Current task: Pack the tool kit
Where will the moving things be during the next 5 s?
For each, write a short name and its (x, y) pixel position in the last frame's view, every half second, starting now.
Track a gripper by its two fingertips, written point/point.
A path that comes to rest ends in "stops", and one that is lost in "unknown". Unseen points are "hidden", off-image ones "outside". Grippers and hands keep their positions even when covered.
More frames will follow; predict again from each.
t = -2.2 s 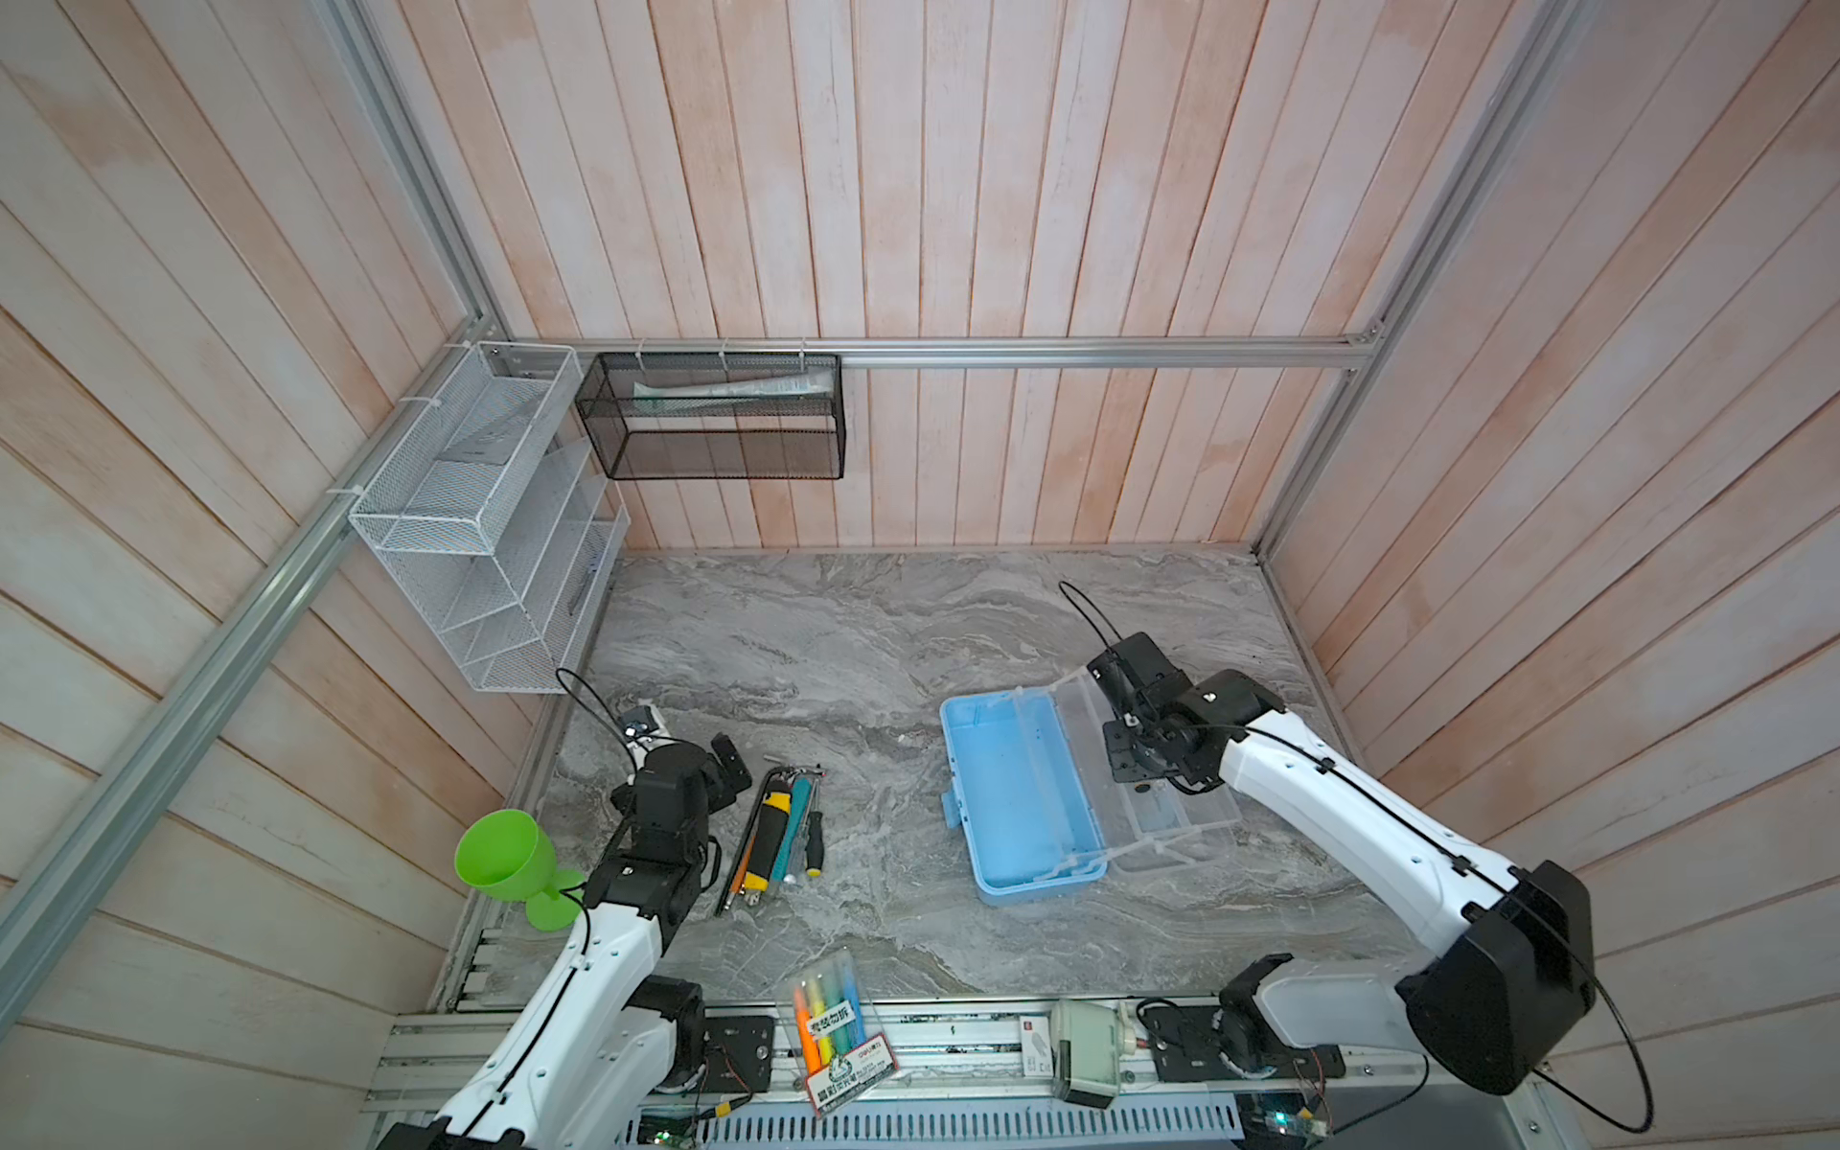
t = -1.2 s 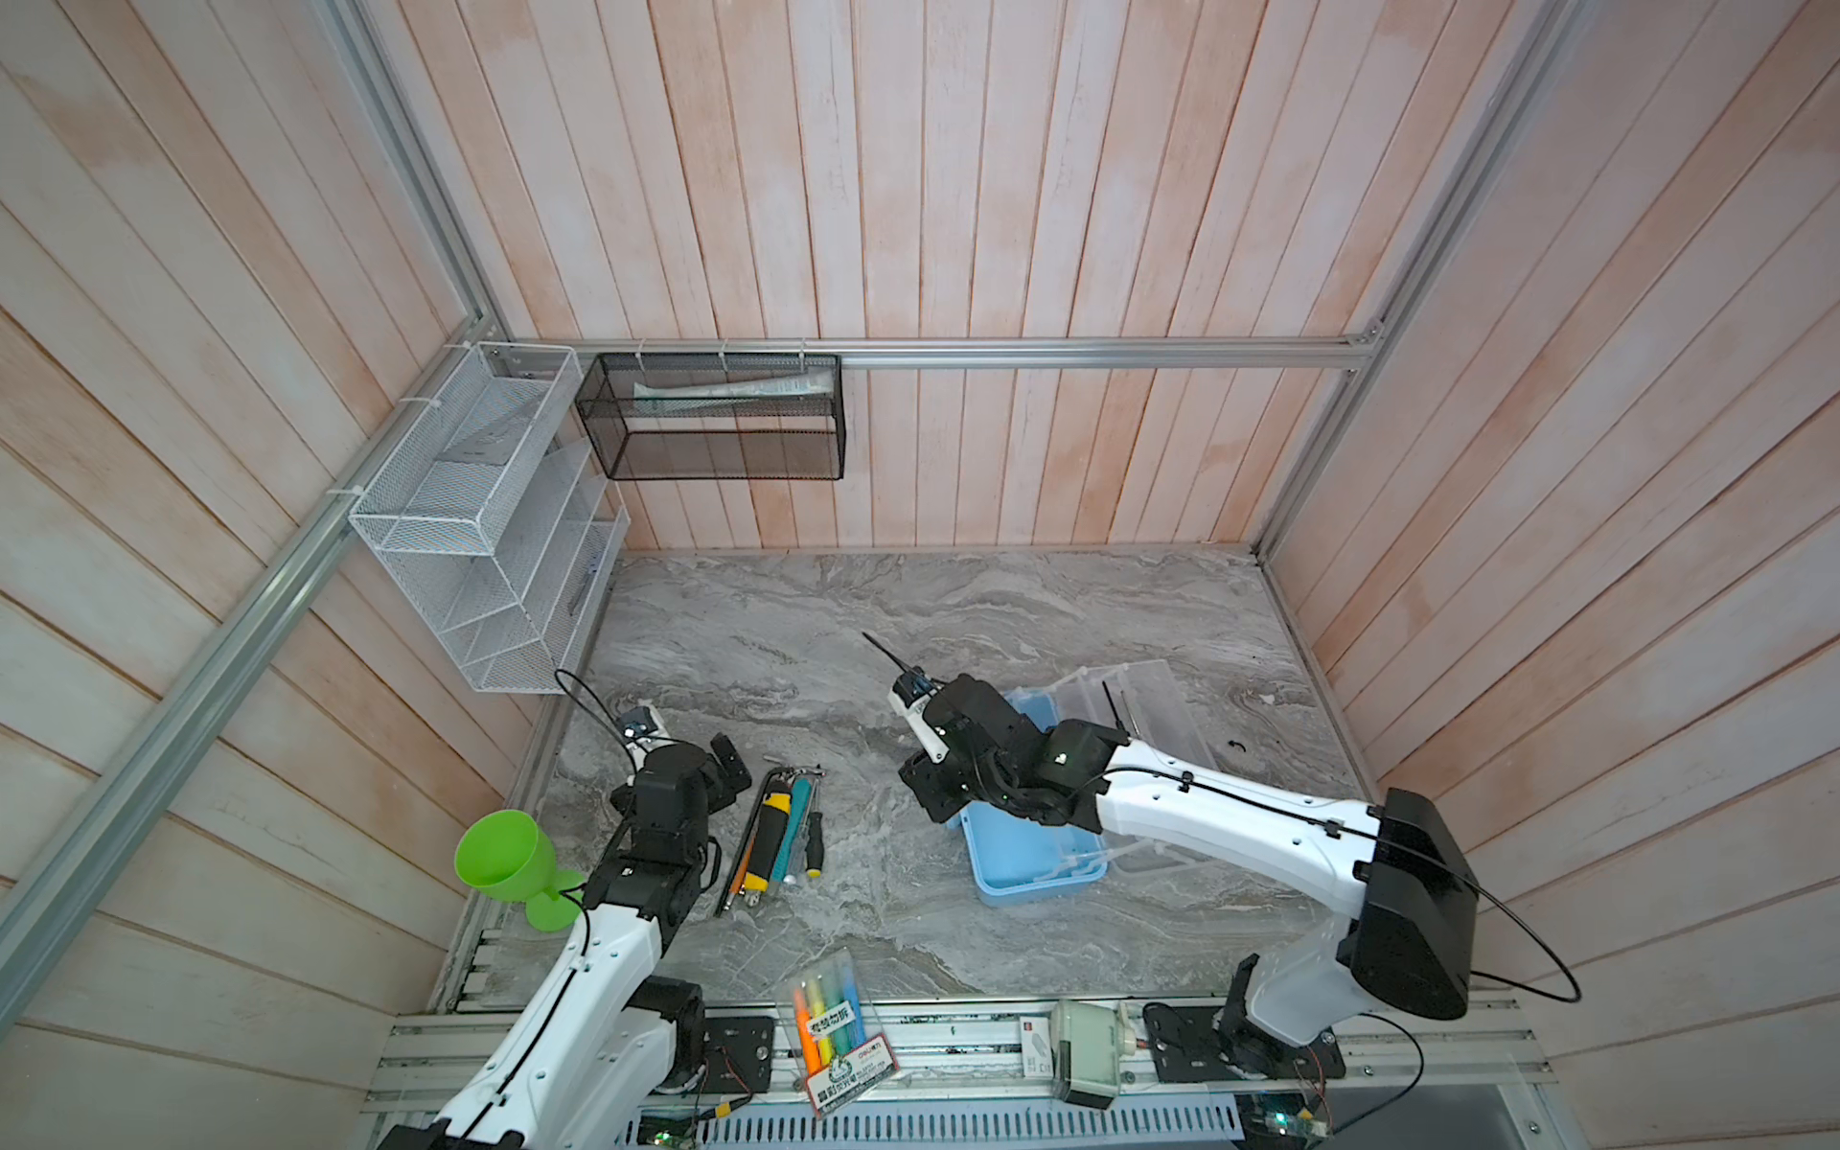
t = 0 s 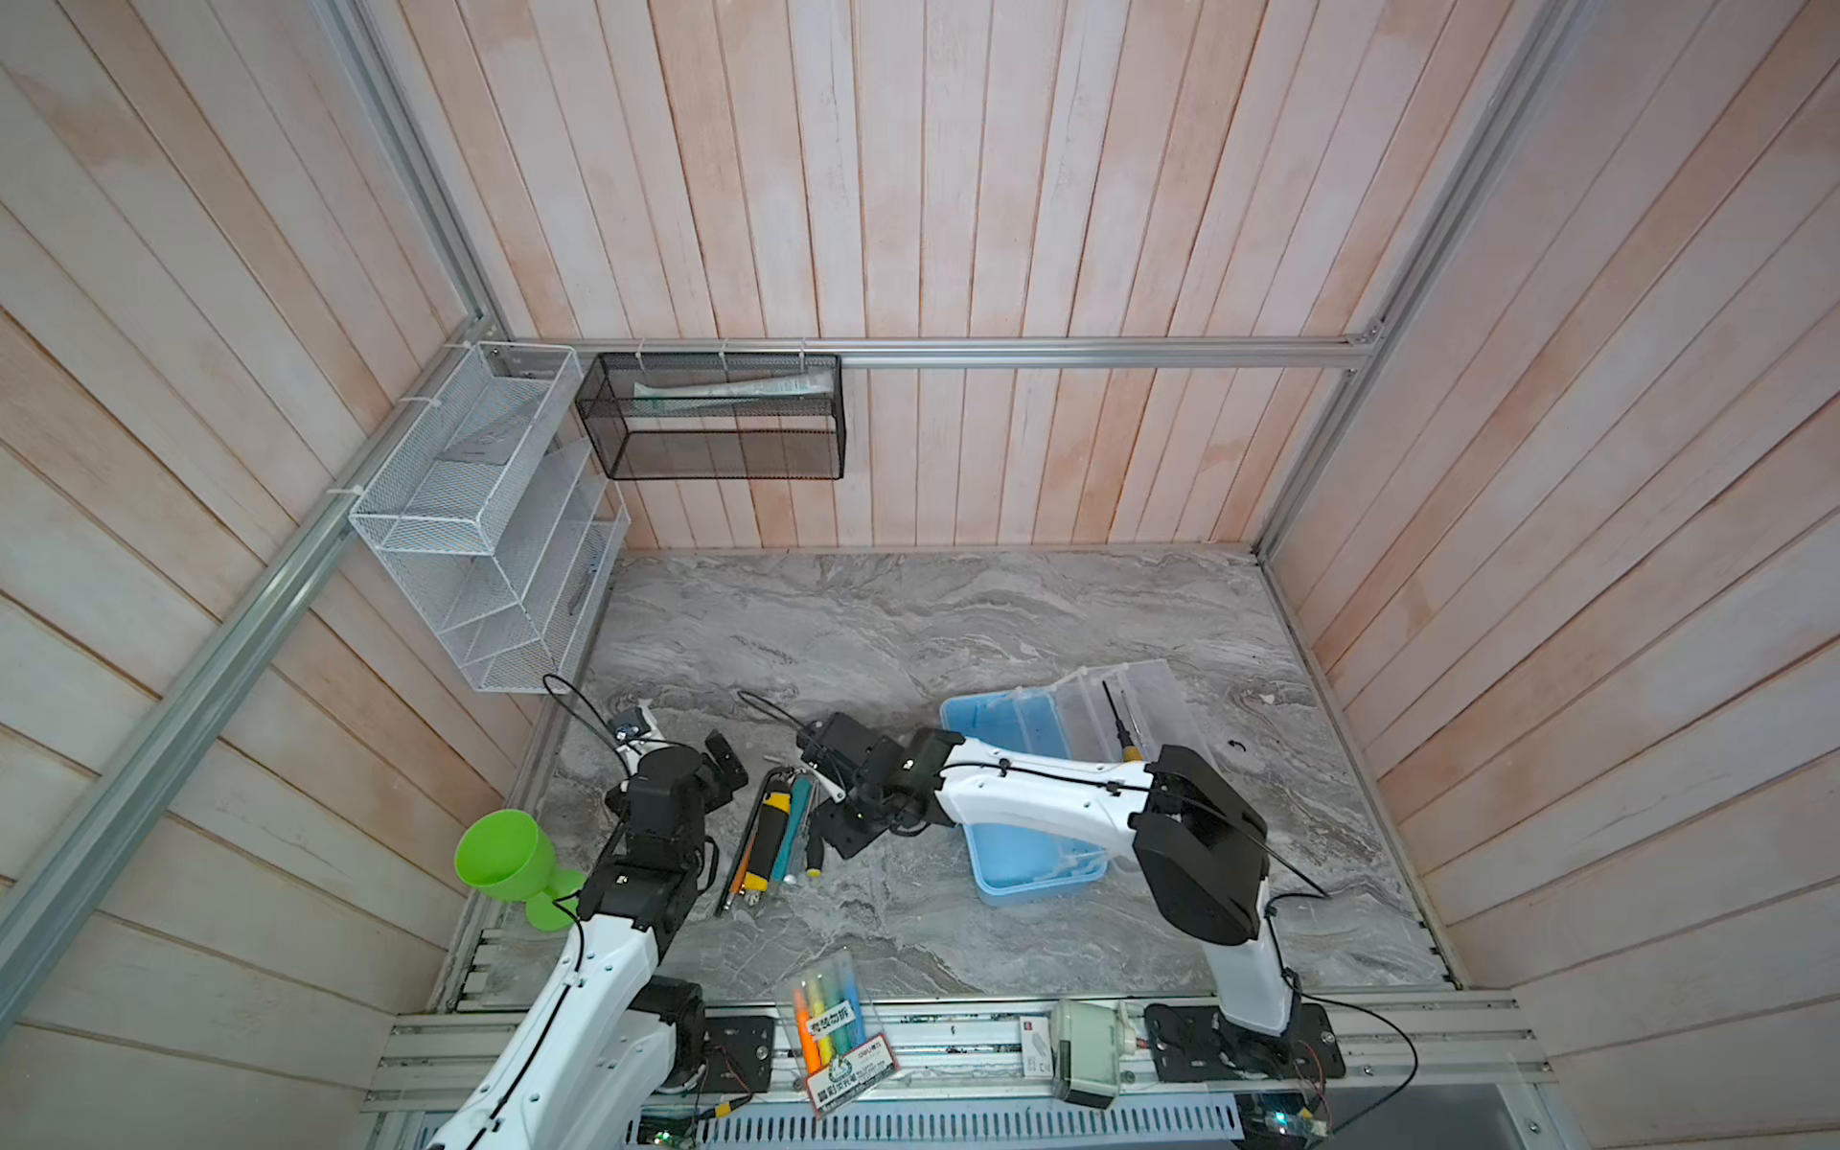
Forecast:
black and yellow screwdriver: (814, 831) hidden hidden hidden hidden hidden hidden (1009, 667) (1067, 650) hidden (1175, 722)
right gripper: (816, 842)/(839, 842) (805, 853)/(830, 853) (802, 851)/(825, 851) (808, 851)/(822, 851) (810, 849)/(822, 849) (843, 819)/(854, 818) (916, 769)/(927, 766) (1012, 716)/(1024, 713) (1102, 702)/(1114, 699) (1160, 714)/(1173, 711) (1166, 741)/(1183, 737)

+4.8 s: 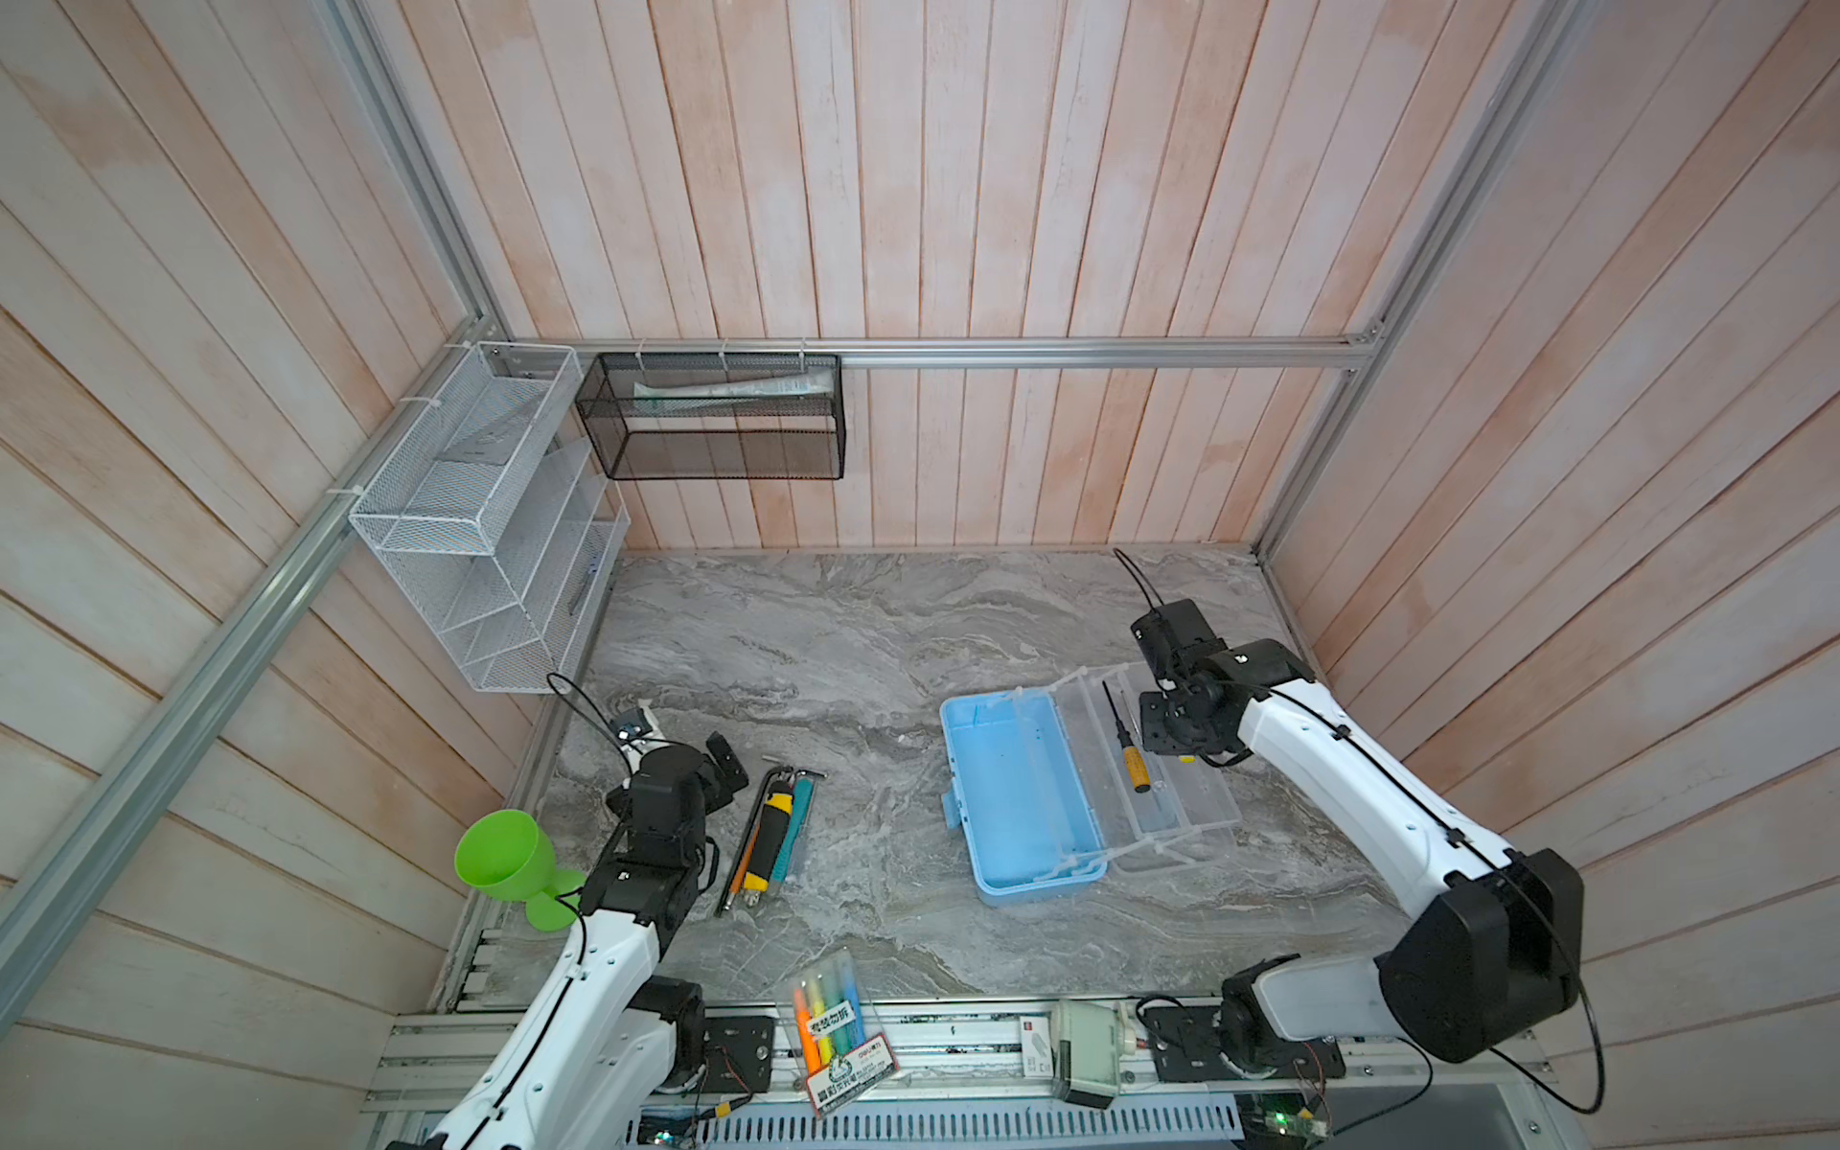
right gripper: (1167, 736)/(1182, 733) (1163, 749)/(1184, 744) (1118, 745)/(1141, 739) (1052, 733)/(1075, 727) (892, 822)/(915, 814) (819, 834)/(842, 828) (798, 841)/(821, 840) (795, 854)/(817, 854) (816, 857)/(834, 856) (838, 874)/(858, 868) (814, 871)/(834, 868)

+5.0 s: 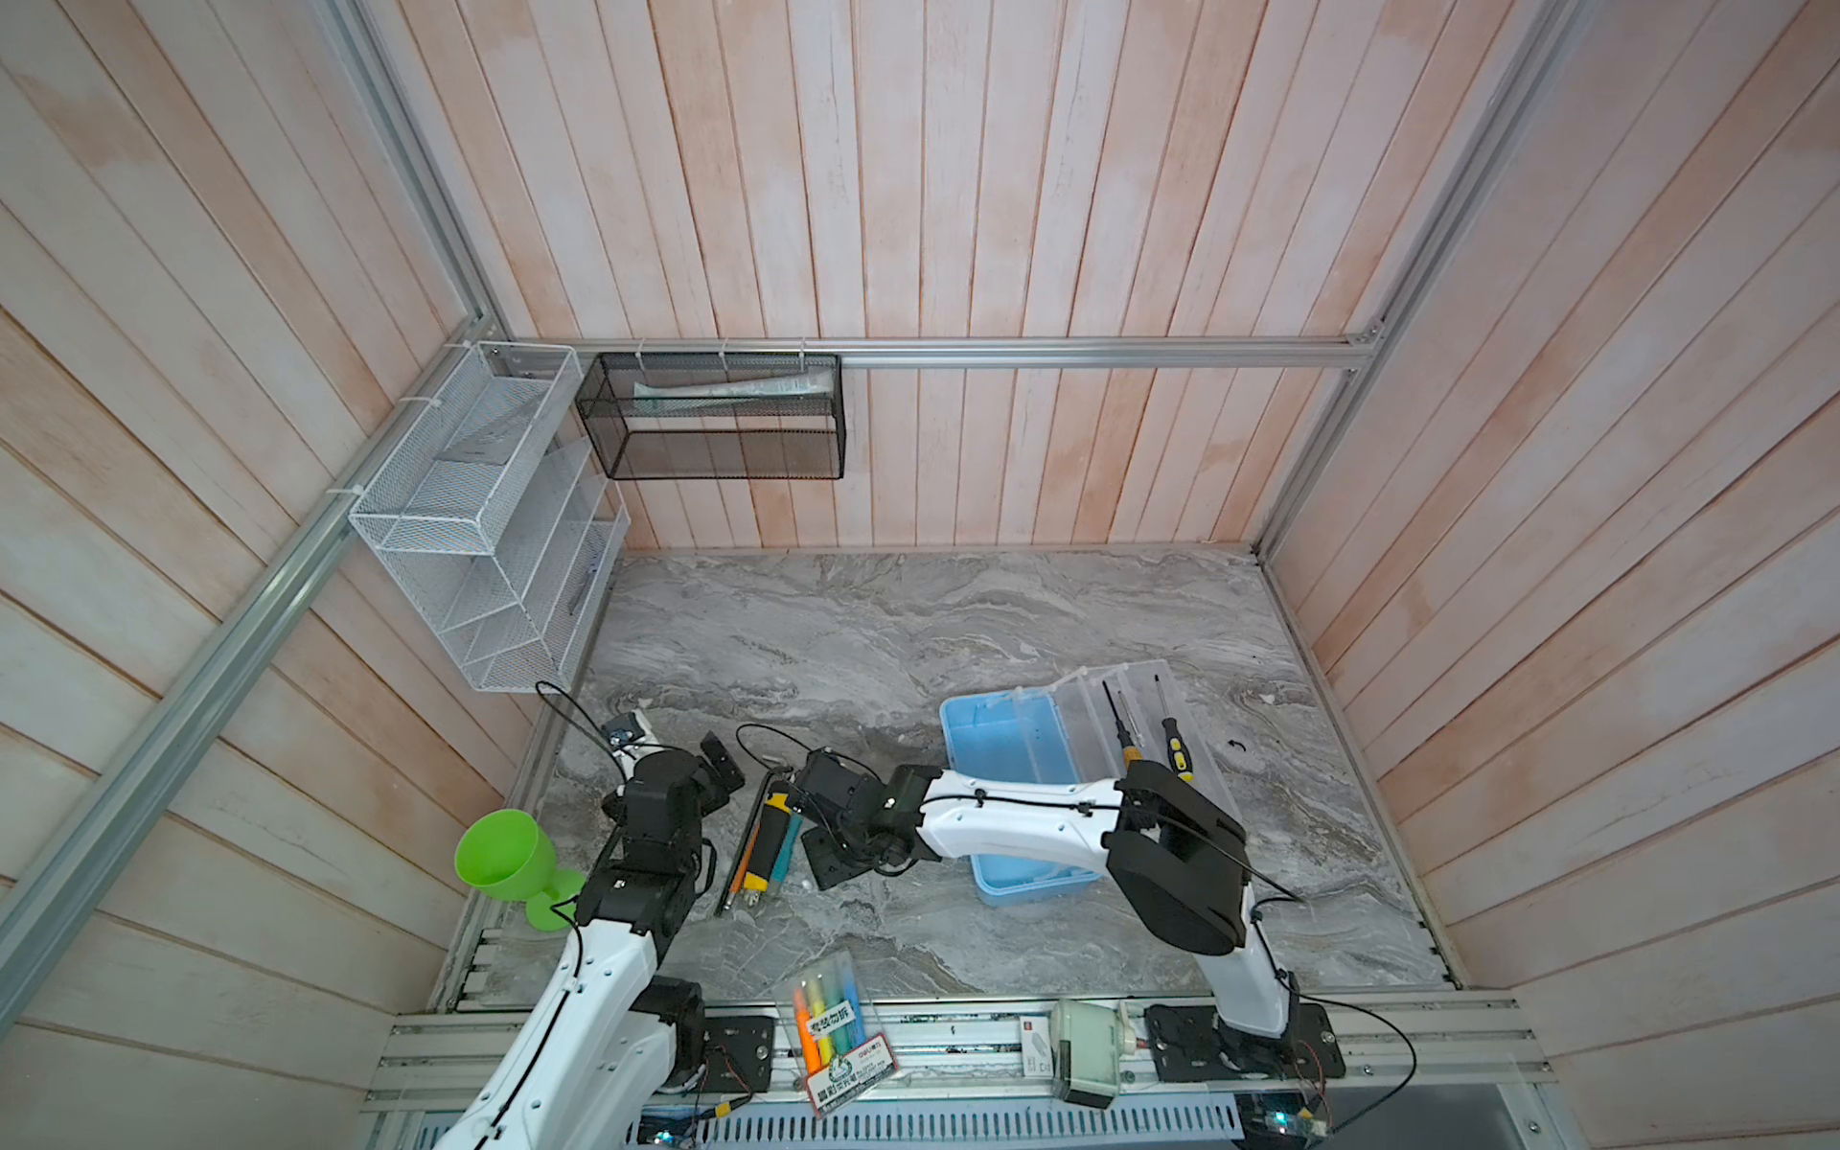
right gripper: (814, 871)/(834, 868) (811, 859)/(830, 857) (806, 847)/(823, 846) (832, 852)/(847, 850) (851, 859)/(865, 856) (851, 857)/(863, 855) (853, 852)/(863, 849) (862, 846)/(871, 843) (883, 839)/(891, 837) (929, 791)/(937, 788) (1130, 750)/(1139, 747)

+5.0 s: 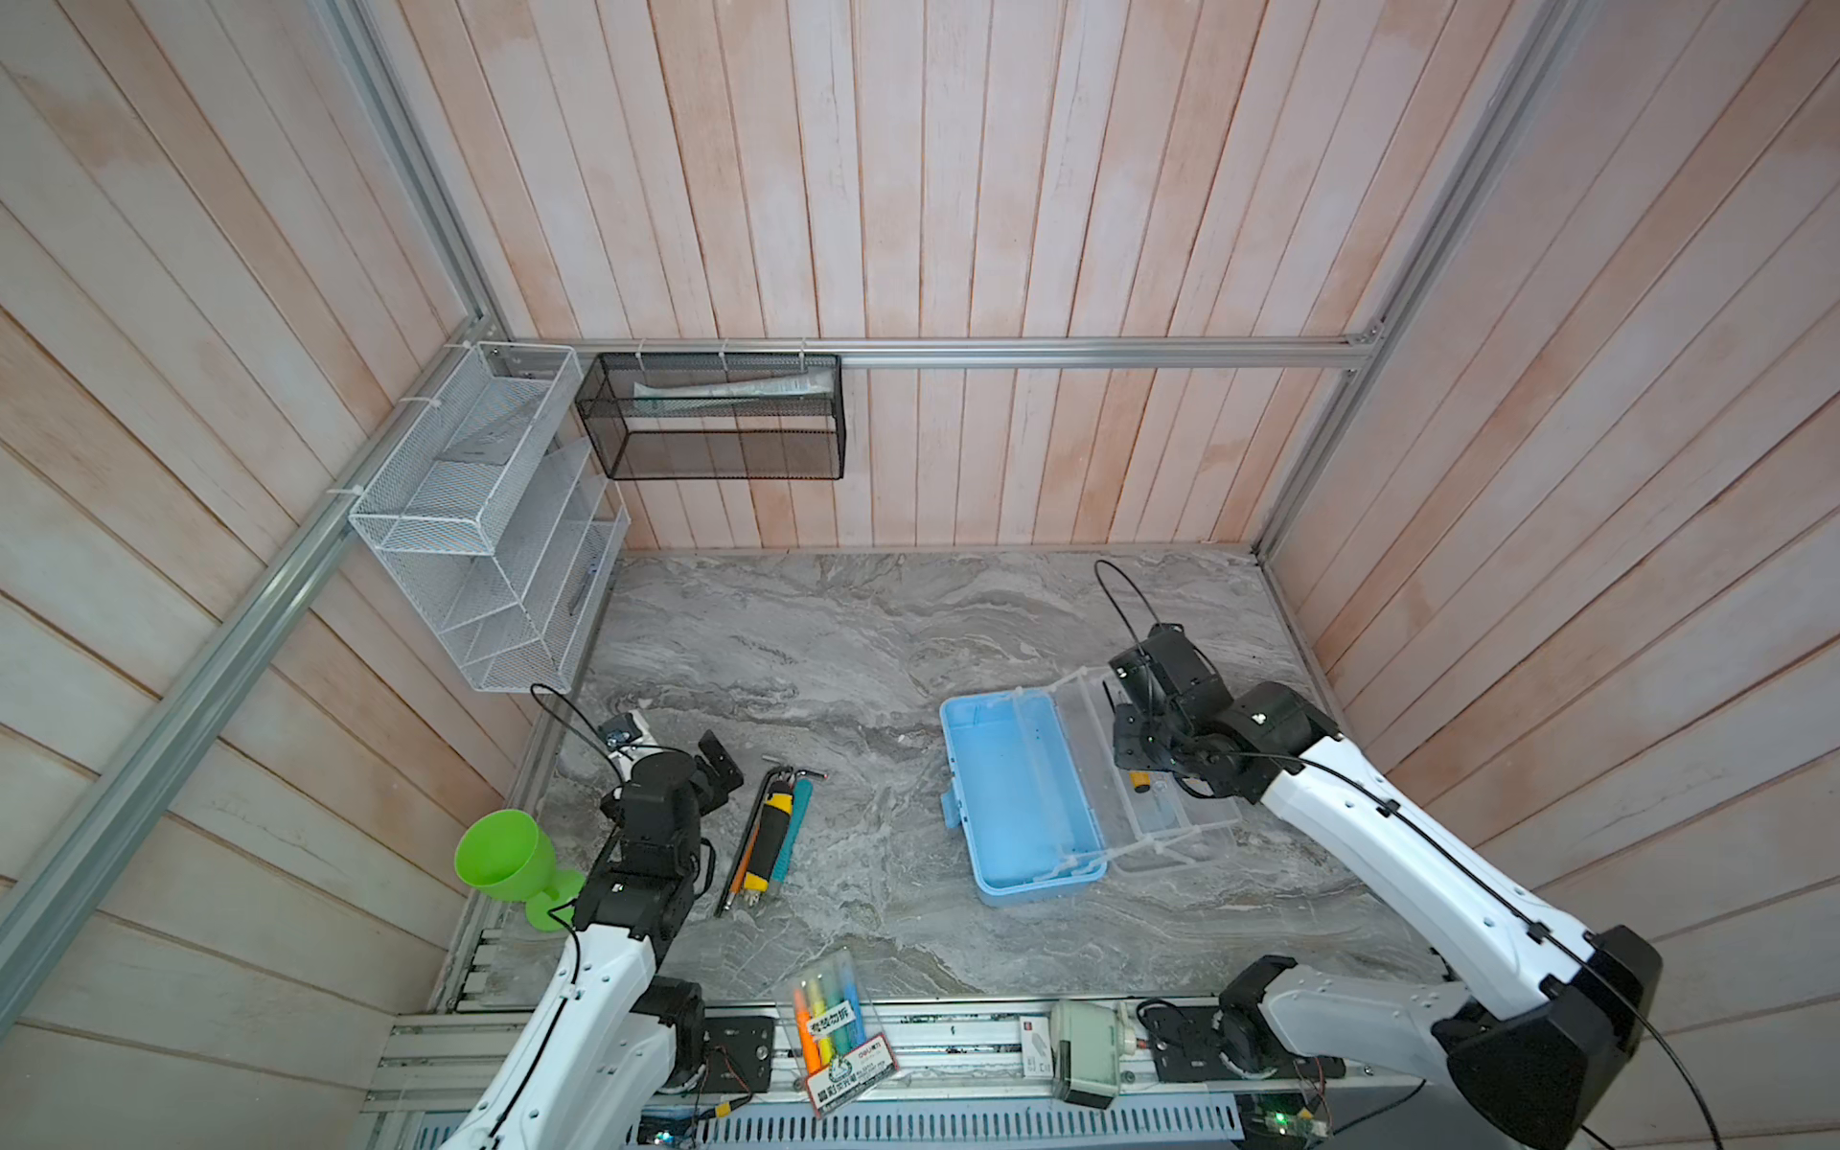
yellow and black utility knife: (768, 837) (768, 837) (768, 837) (768, 837) (768, 837) (768, 837) (768, 837) (768, 837) (784, 834) (825, 829) (836, 828)
right gripper: (1130, 750)/(1139, 747) (1167, 763)/(1176, 760) (1154, 755)/(1165, 751) (1140, 748)/(1160, 742) (1032, 760)/(1054, 752) (879, 810)/(903, 803) (783, 846)/(812, 846) (760, 849)/(793, 853) (771, 846)/(804, 846) (816, 848)/(846, 833) (816, 844)/(849, 824)

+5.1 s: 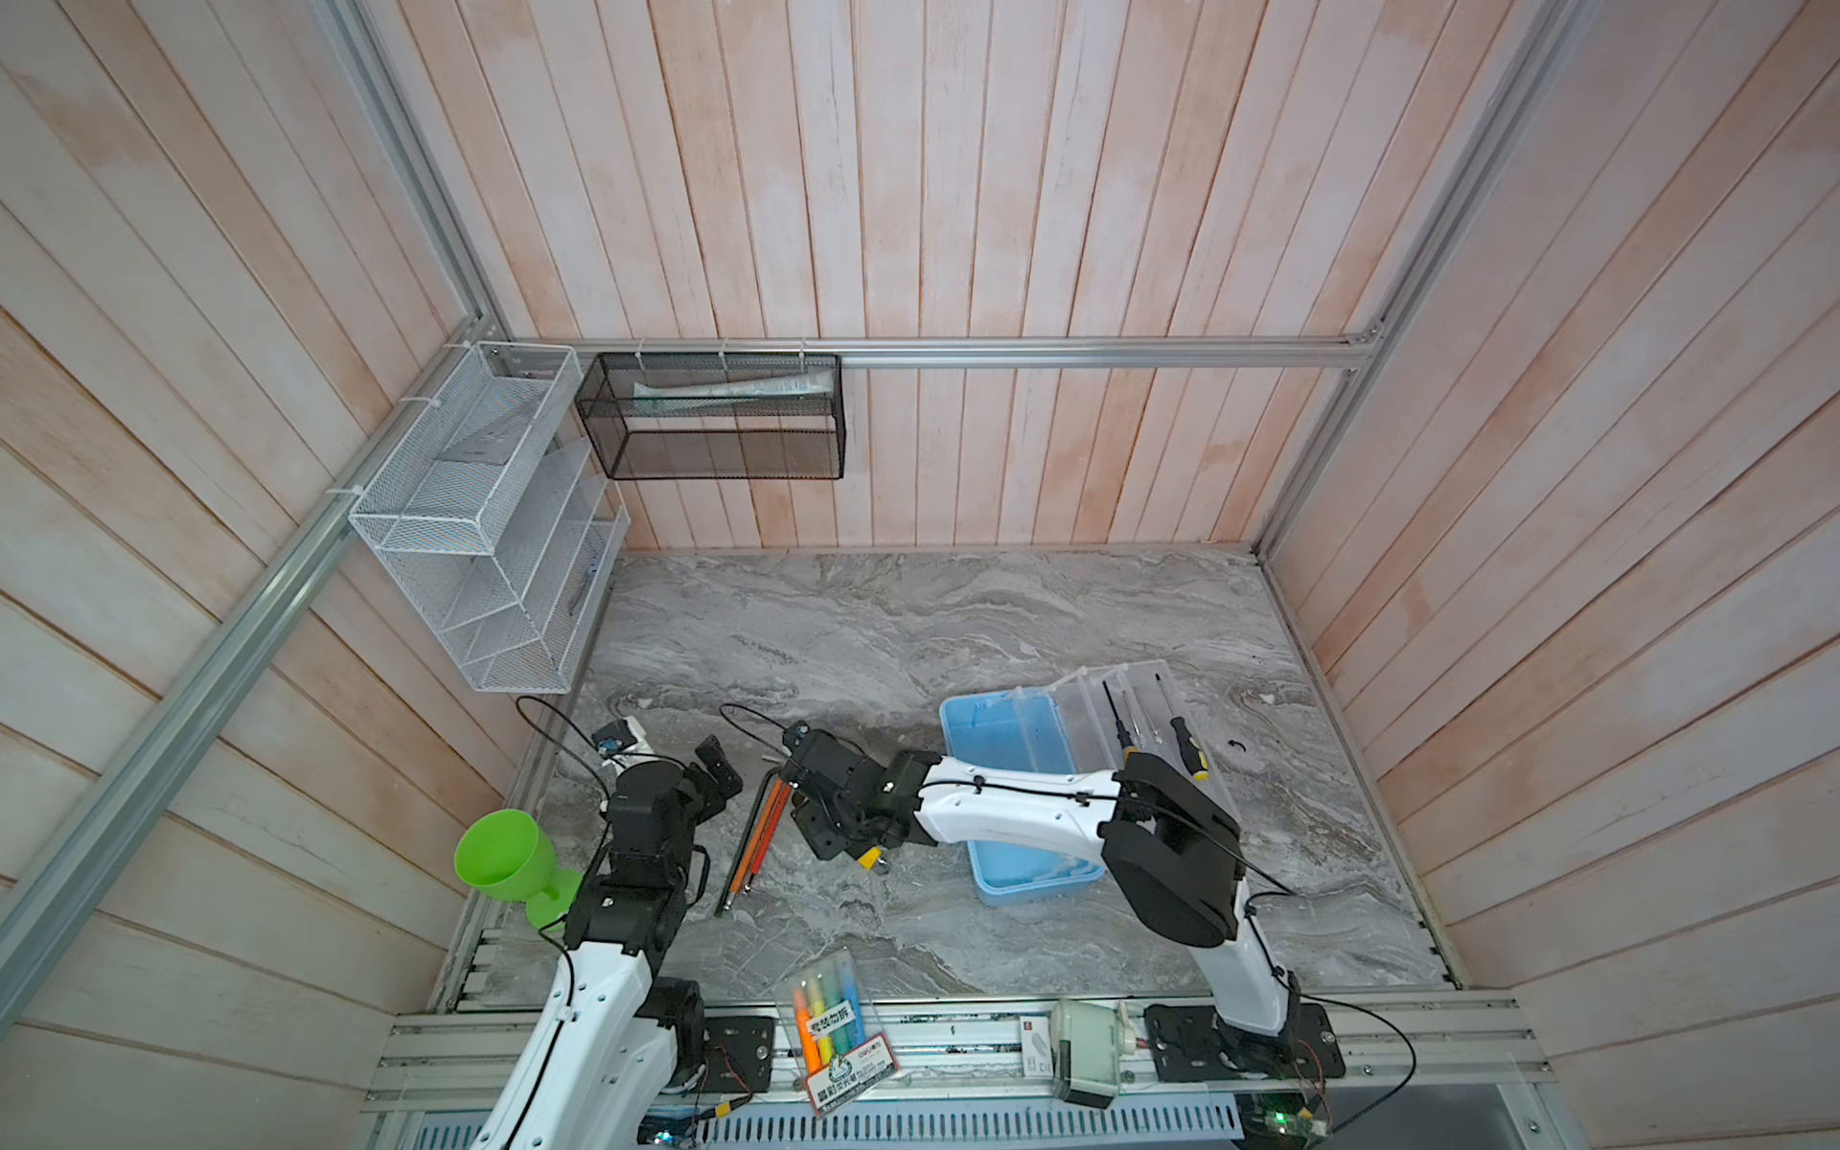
yellow and black utility knife: (837, 828) (837, 828) (828, 822) (837, 825) (854, 802) (969, 761) (1042, 742) (1051, 756) (1055, 762) (1055, 762) (1071, 764)
left gripper: (707, 739)/(690, 762) (704, 742)/(687, 765) (704, 745)/(687, 768) (719, 753)/(701, 773) (727, 756)/(710, 776) (753, 760)/(732, 778) (768, 763)/(745, 780) stops
right gripper: (814, 842)/(848, 822) (819, 839)/(848, 822) (816, 834)/(842, 819) (825, 839)/(848, 825) (842, 816)/(865, 805) (959, 775)/(982, 767) (1032, 755)/(1055, 750) (1040, 768)/(1063, 763) (1038, 773)/(1063, 767) (1030, 773)/(1057, 765) (1044, 770)/(1072, 761)

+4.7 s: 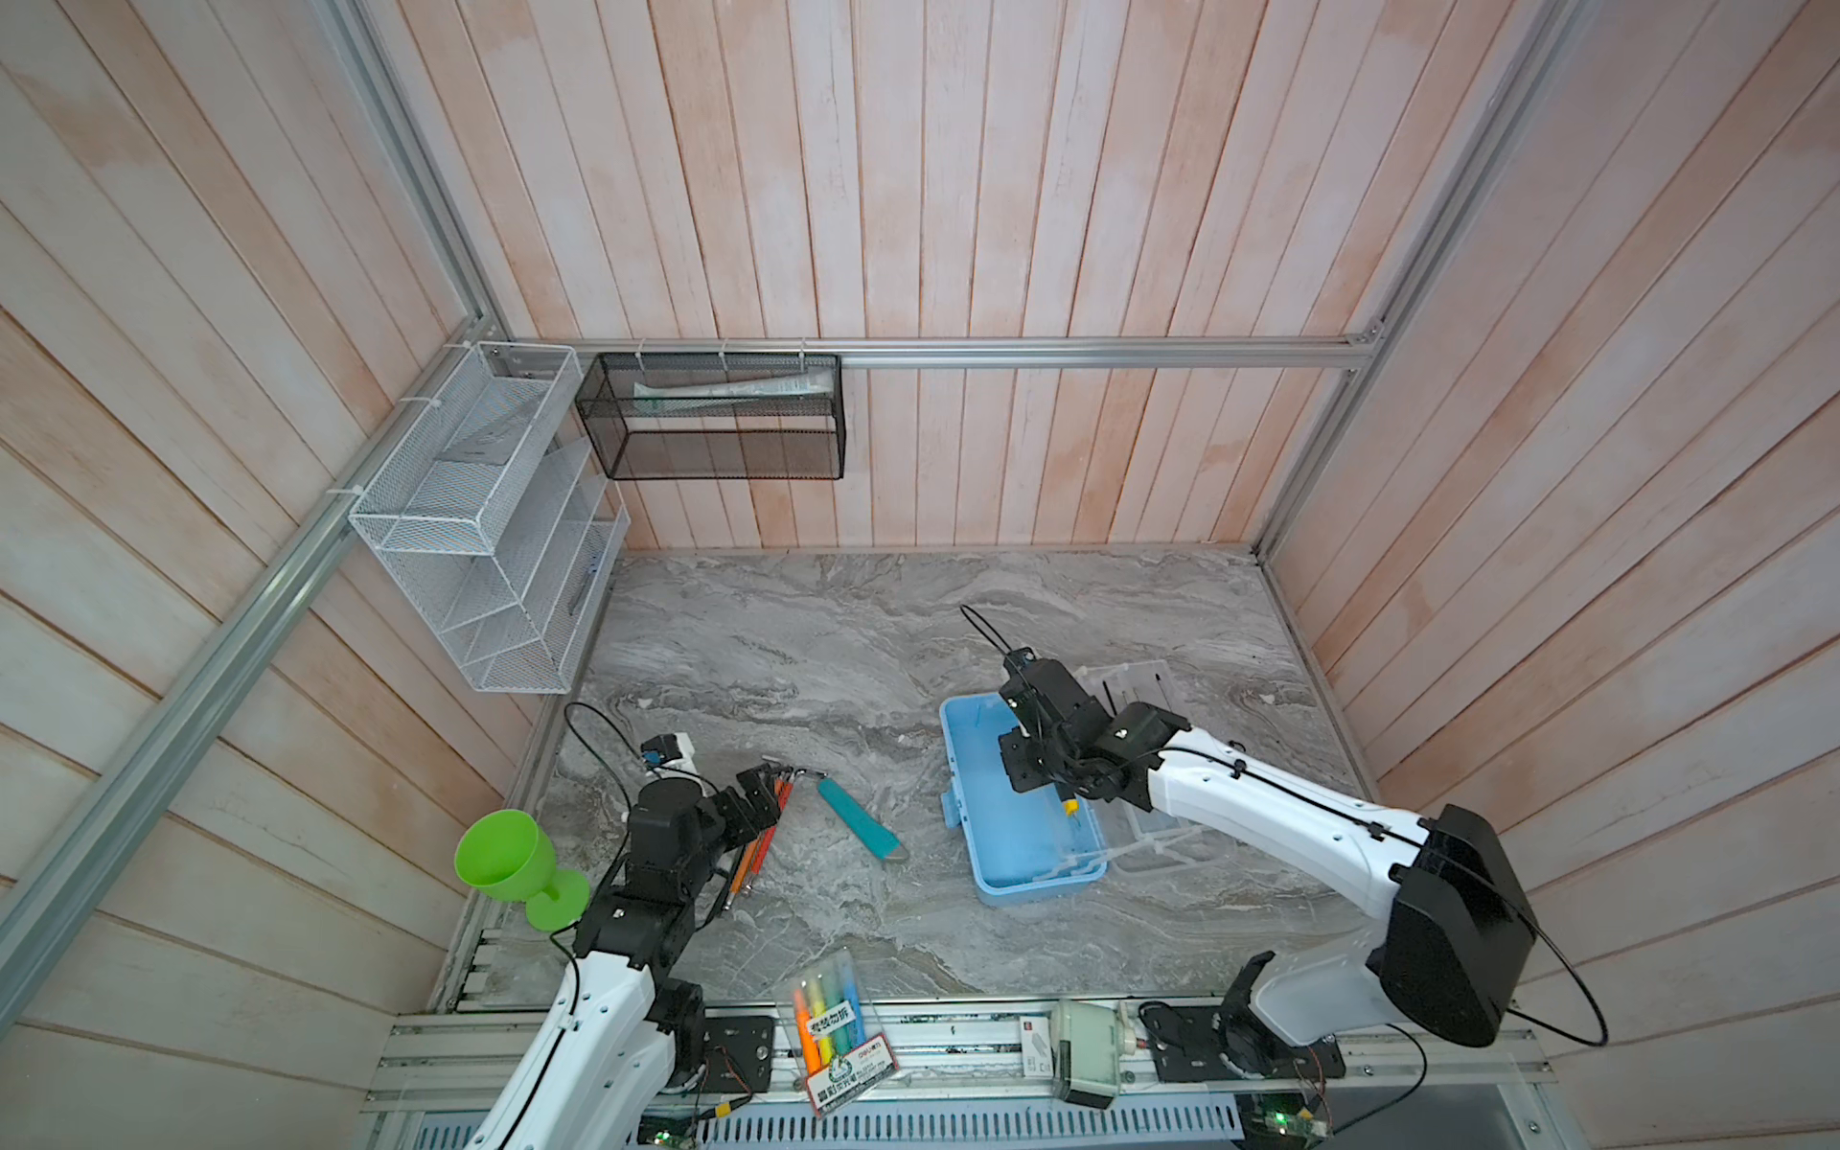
right gripper: (1026, 773)/(1055, 765) (1055, 768)/(1084, 759) (992, 791)/(1018, 779) (933, 821)/(960, 807) (874, 851)/(903, 834) (854, 859)/(883, 842) (857, 853)/(886, 836) (865, 854)/(892, 835) stops

